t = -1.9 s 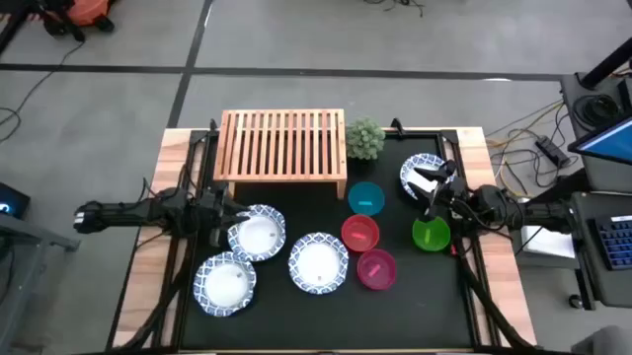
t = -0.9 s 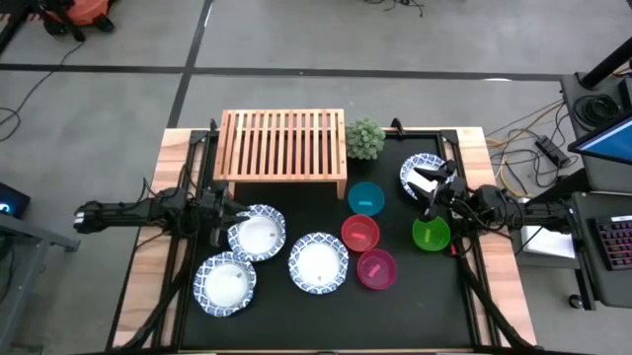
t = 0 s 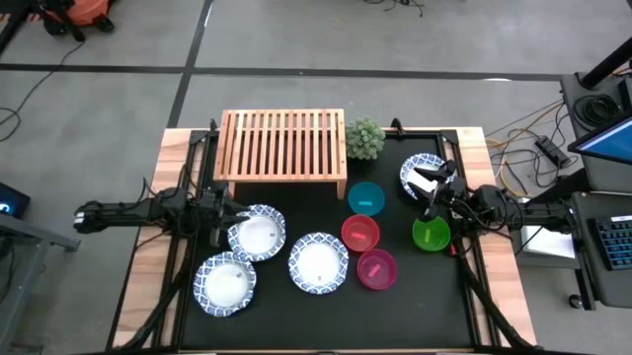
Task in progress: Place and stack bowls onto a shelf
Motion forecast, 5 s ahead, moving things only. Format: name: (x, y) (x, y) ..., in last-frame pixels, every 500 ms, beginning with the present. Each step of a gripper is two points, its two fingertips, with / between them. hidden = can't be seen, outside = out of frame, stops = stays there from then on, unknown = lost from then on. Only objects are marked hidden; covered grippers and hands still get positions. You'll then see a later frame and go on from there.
left gripper: (251, 209)/(250, 218) (251, 209)/(250, 218) (250, 208)/(249, 217) (244, 200)/(242, 209) (224, 185)/(222, 195) (221, 180)/(220, 189) (236, 176)/(236, 186) (235, 164)/(238, 172) stops
right gripper: (414, 168)/(407, 182) (414, 168)/(407, 182) (414, 168)/(408, 182) (417, 162)/(410, 175) (401, 162)/(395, 177) (368, 176)/(366, 188) (357, 191)/(356, 202) (362, 204)/(364, 218) (363, 197)/(365, 211) (364, 213)/(366, 227) (357, 219)/(364, 230)

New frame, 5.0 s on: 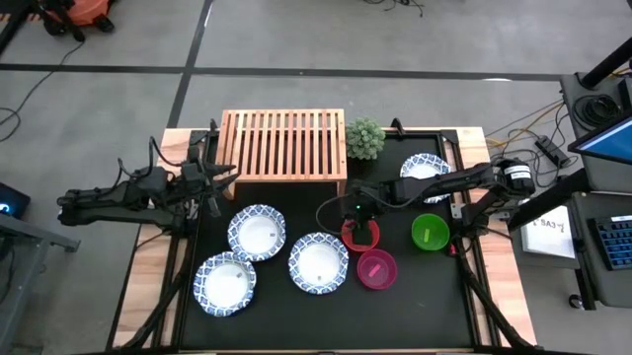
right gripper: (357, 219)/(364, 230) (351, 227)/(361, 237) (354, 232)/(363, 240) (354, 223)/(364, 231) (352, 219)/(362, 226) (350, 217)/(360, 225) (350, 221)/(360, 229) (352, 225)/(362, 233) (352, 225)/(362, 234) (354, 228)/(362, 236) (356, 231)/(362, 237)

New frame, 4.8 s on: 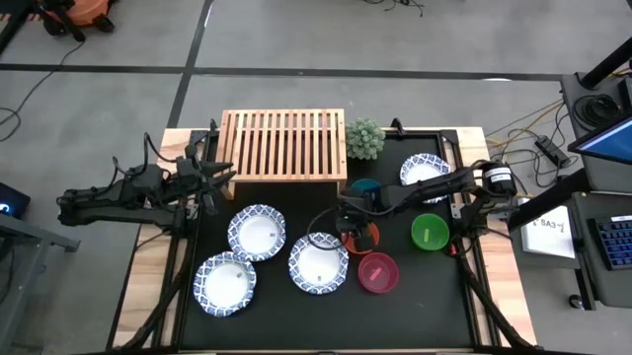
red plastic bowl: (359, 237) (355, 240) (344, 217) (331, 188) (319, 160) (311, 141) (312, 141) (311, 139) (304, 136) stops
left gripper: (234, 164)/(237, 172) (234, 164)/(237, 172) (235, 164)/(238, 172) (236, 164)/(238, 172) (237, 165)/(239, 173) (237, 165)/(239, 174) (239, 166)/(242, 174) (242, 169)/(246, 176) (243, 169)/(247, 176) (247, 190)/(247, 197) (252, 217)/(248, 224)
right gripper: (355, 231)/(362, 238) (358, 232)/(362, 235) (350, 210)/(353, 214) (339, 184)/(342, 188) (329, 158)/(332, 162) (322, 137)/(325, 141) (327, 139)/(331, 147) (332, 146)/(338, 156) (329, 153)/(334, 164) (337, 166)/(341, 175) (348, 179)/(351, 186)

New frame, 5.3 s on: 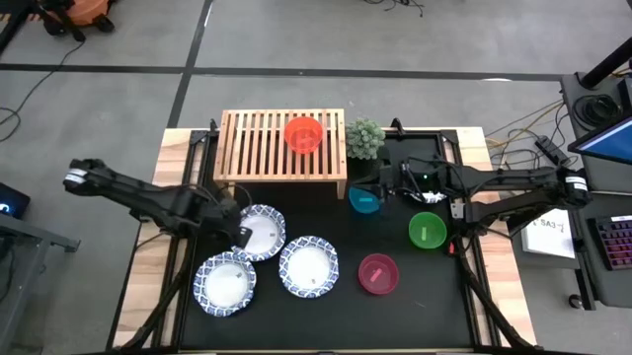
blue-patterned white plate: (257, 233) (257, 233) (259, 233) (252, 195) (245, 157) (241, 128) (244, 133) (248, 138) stops
left gripper: (242, 230)/(234, 241) (239, 231)/(231, 240) (239, 232)/(236, 235) (233, 196)/(231, 199) (228, 161)/(225, 164) (224, 132)/(222, 135) (227, 132)/(225, 135) (230, 132)/(228, 135) (233, 131)/(231, 135) stops

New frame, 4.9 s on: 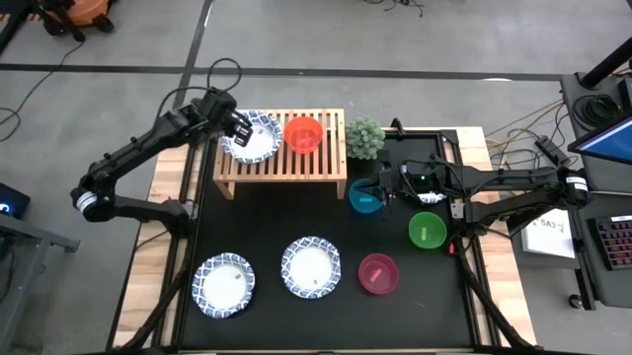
left gripper: (236, 131)/(229, 137) (232, 132)/(222, 141) (236, 132)/(227, 141) (244, 139)/(237, 147) (247, 151)/(245, 157) (235, 154)/(232, 160) (226, 153)/(222, 160) (232, 145)/(228, 151) (241, 152)/(240, 157) (250, 158)/(251, 163) (254, 161)/(256, 166)
right gripper: (353, 184)/(355, 190) (353, 184)/(355, 190) (353, 184)/(355, 190) (352, 186)/(355, 192) (352, 190)/(355, 197) (353, 193)/(357, 203) (354, 196)/(359, 207) (356, 196)/(361, 207) (361, 193)/(366, 204) (367, 190)/(372, 202) (370, 192)/(376, 203)

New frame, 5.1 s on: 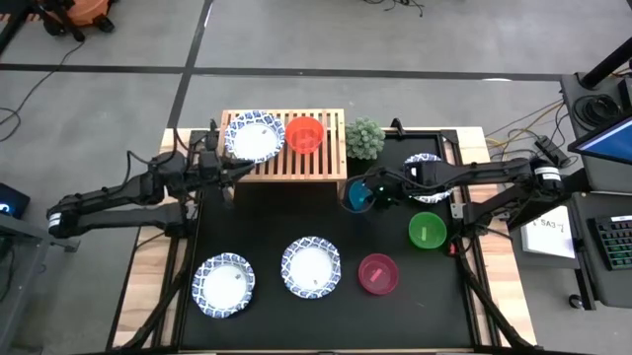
blue plastic bowl: (366, 195) (366, 195) (366, 194) (369, 175) (373, 155) (324, 131) (305, 124) (306, 131) stops
left gripper: (254, 161)/(256, 166) (254, 162)/(256, 167) (254, 163)/(256, 168) (254, 163)/(256, 168) (254, 163)/(256, 168) (254, 163)/(256, 168) (251, 163)/(253, 169) (250, 164)/(251, 170) (250, 164)/(251, 170) (250, 164)/(251, 170) (264, 184)/(264, 190)
right gripper: (370, 192)/(376, 203) (369, 193)/(377, 202) (373, 195)/(377, 199) (377, 179)/(380, 182) (380, 162)/(384, 165) (332, 145)/(335, 148) (314, 134)/(317, 137) (315, 137)/(320, 142) (315, 138)/(322, 146) (317, 148)/(325, 156) (343, 191)/(350, 202)

